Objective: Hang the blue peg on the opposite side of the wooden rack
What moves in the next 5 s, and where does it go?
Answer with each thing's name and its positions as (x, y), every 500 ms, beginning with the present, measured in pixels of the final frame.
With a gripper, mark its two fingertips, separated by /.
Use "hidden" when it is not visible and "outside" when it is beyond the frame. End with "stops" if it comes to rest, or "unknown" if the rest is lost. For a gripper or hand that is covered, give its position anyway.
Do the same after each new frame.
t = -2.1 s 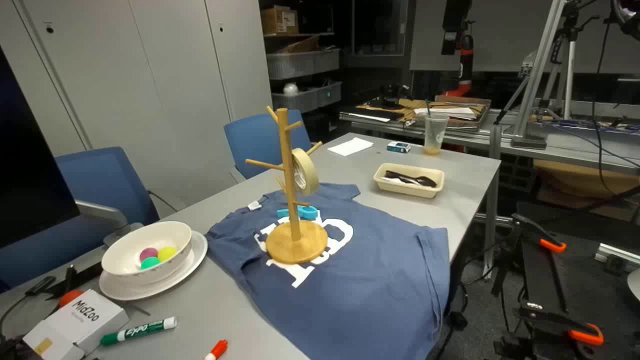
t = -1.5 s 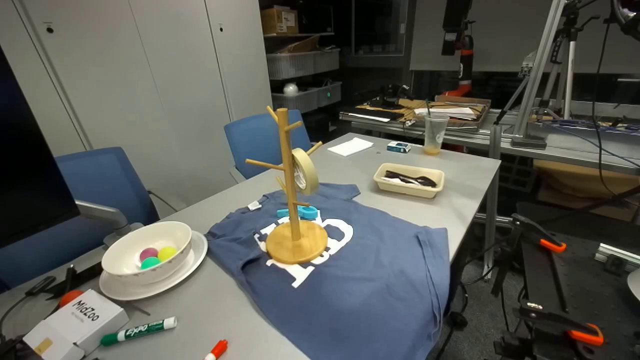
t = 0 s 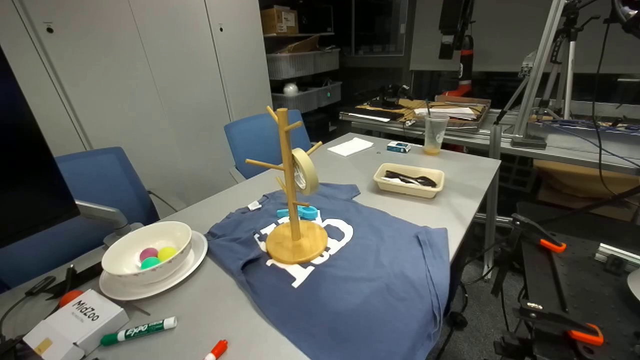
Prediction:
gripper: (455, 48)/(446, 57) (455, 48)/(446, 57) (452, 51)/(436, 58) (450, 54)/(432, 59) (450, 54)/(432, 60) (427, 41)/(406, 44) (363, 36)/(333, 39) (363, 42)/(334, 45) (386, 82)/(359, 88) (405, 123)/(380, 133) (408, 129)/(382, 139)

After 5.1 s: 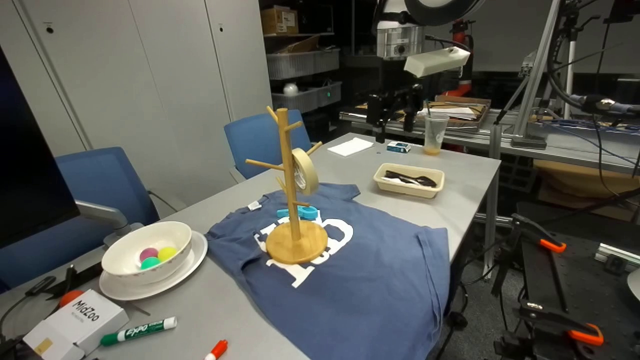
gripper: (407, 130)/(382, 140) (389, 159)/(364, 166) (378, 176)/(353, 182) (376, 180)/(351, 187) (363, 198)/(339, 205) (344, 194)/(321, 200) (333, 192)/(311, 198) (328, 197)/(307, 204) (323, 197)/(304, 204) (312, 196)/(290, 203) (312, 199)/(291, 205)

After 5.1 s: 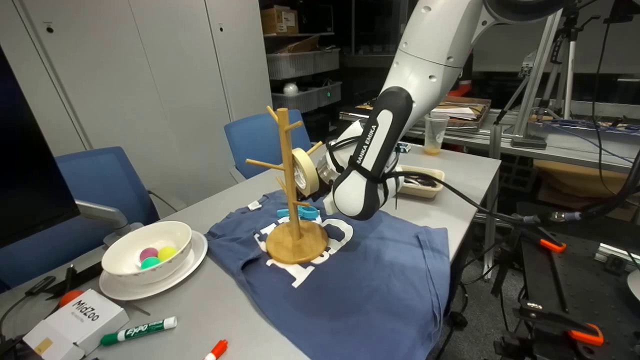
blue plastic peg: (298, 213) (297, 213) (298, 210) (304, 203) (319, 194) (345, 193) (360, 213) (359, 235) (348, 244) (338, 255) (335, 255)
gripper: (312, 199)/(292, 206) (314, 205)/(296, 211) (310, 208)/(300, 211) (312, 201)/(303, 204) (332, 188)/(322, 191) (359, 184)/(349, 188) (376, 211)/(365, 215) (376, 230)/(365, 234) (365, 236)/(354, 240) (352, 252)/(342, 256) (348, 246)/(341, 253)

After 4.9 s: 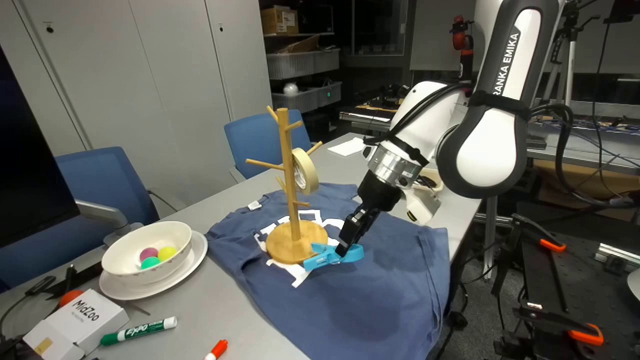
blue plastic peg: (334, 255) (340, 253) (343, 256) (345, 259) stops
gripper: (348, 247)/(340, 253) (352, 243)/(347, 251) (357, 234)/(353, 248) (358, 235)/(355, 254) (353, 235)/(350, 253) (350, 231)/(346, 249) (343, 220)/(345, 244) (338, 228)/(345, 255) (335, 240)/(343, 268) (339, 245)/(348, 273) (342, 252)/(348, 272)

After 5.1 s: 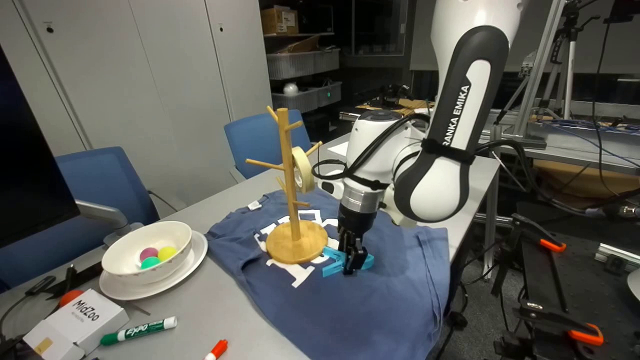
blue plastic peg: (348, 262) (344, 263) (339, 261) (329, 237) (319, 216) (318, 213) (301, 207) (293, 205) (293, 204) (290, 204) (299, 216)
gripper: (342, 253)/(347, 271) (340, 253)/(346, 272) (334, 253)/(341, 273) (329, 232)/(336, 253) (311, 206)/(320, 230) (312, 203)/(322, 228) (295, 194)/(303, 220) (288, 194)/(295, 221) (290, 195)/(295, 221) (287, 194)/(290, 220) (287, 192)/(290, 227)

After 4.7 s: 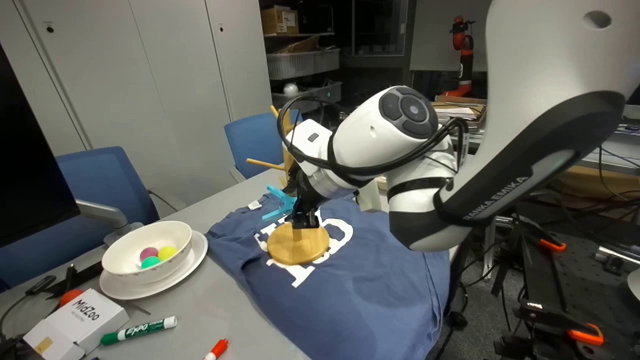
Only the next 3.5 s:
blue plastic peg: (288, 204) (303, 221) stops
gripper: (286, 195)/(289, 220) (289, 192)/(291, 230) (290, 193)/(292, 232) (300, 192)/(304, 233) (324, 176)/(327, 216) (344, 163)/(347, 202) (341, 157)/(343, 195) (341, 157)/(343, 195)

